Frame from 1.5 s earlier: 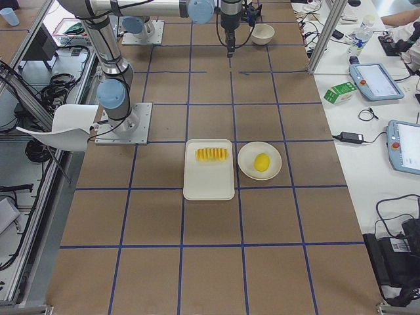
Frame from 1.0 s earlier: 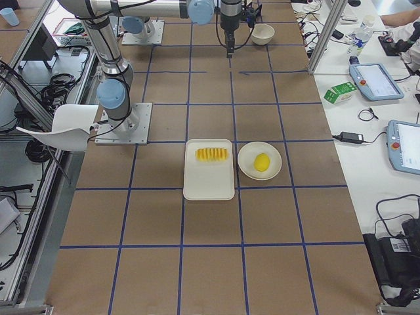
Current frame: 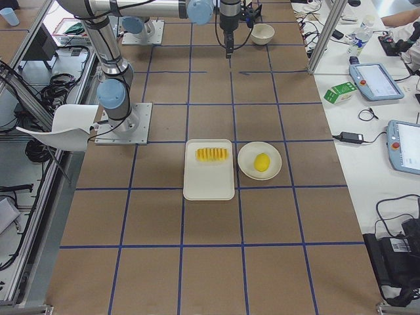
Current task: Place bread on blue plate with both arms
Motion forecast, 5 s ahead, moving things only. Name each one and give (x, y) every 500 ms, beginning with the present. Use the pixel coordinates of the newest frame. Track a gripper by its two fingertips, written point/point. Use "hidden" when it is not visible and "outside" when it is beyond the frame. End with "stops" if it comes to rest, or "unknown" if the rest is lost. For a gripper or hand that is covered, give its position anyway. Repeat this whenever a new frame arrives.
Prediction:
robot's right gripper: (227, 44)/(228, 57) (227, 44)/(228, 58) (227, 44)/(229, 57) (227, 44)/(229, 58) (227, 44)/(229, 58) (227, 45)/(229, 58) (231, 44)/(232, 58) (227, 69)/(229, 83) (220, 107)/(222, 123) (213, 125)/(215, 142) (210, 131)/(212, 148)

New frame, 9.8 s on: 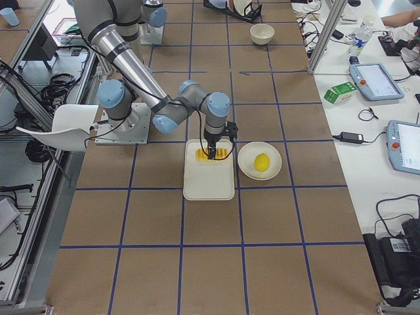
ridged yellow bread: (211, 154) (211, 154) (211, 154) (211, 154) (211, 154) (213, 153) (215, 152) (218, 150) (224, 142) (232, 133) (238, 121)
blue plate: (218, 1) (218, 1) (218, 1) (218, 1) (218, 1) hidden hidden hidden (230, 4) (236, 36) (233, 56)
robot's left gripper: outside outside outside outside outside outside outside outside outside (232, 27)/(232, 27) (233, 52)/(233, 52)
robot's right gripper: (210, 142)/(210, 159) (209, 142)/(210, 159) (207, 145)/(208, 161) (206, 146)/(207, 162) (207, 150)/(207, 160) (207, 153)/(207, 156) (210, 151)/(210, 154) (213, 150)/(213, 153) (219, 143)/(219, 145) (227, 133)/(227, 136) (234, 126)/(234, 128)

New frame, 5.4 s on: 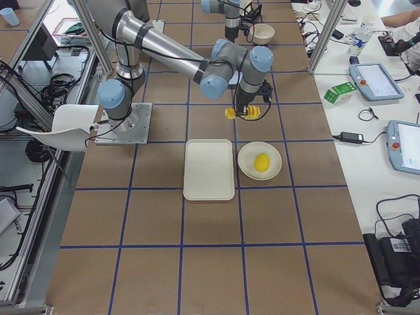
ridged yellow bread: (242, 112) (242, 93) (242, 74) (240, 71) (238, 72) (235, 74) stops
robot's left gripper: (231, 57)/(231, 59) (237, 35)/(237, 42) (225, 3)/(224, 11) outside outside outside stops
robot's right gripper: (237, 113)/(237, 115) (241, 92)/(241, 93) (238, 73)/(239, 74) (231, 68)/(232, 70) (226, 69)/(226, 71) (233, 59)/(234, 70) (245, 50)/(245, 63) (237, 32)/(238, 45) (234, 35)/(237, 48) stops

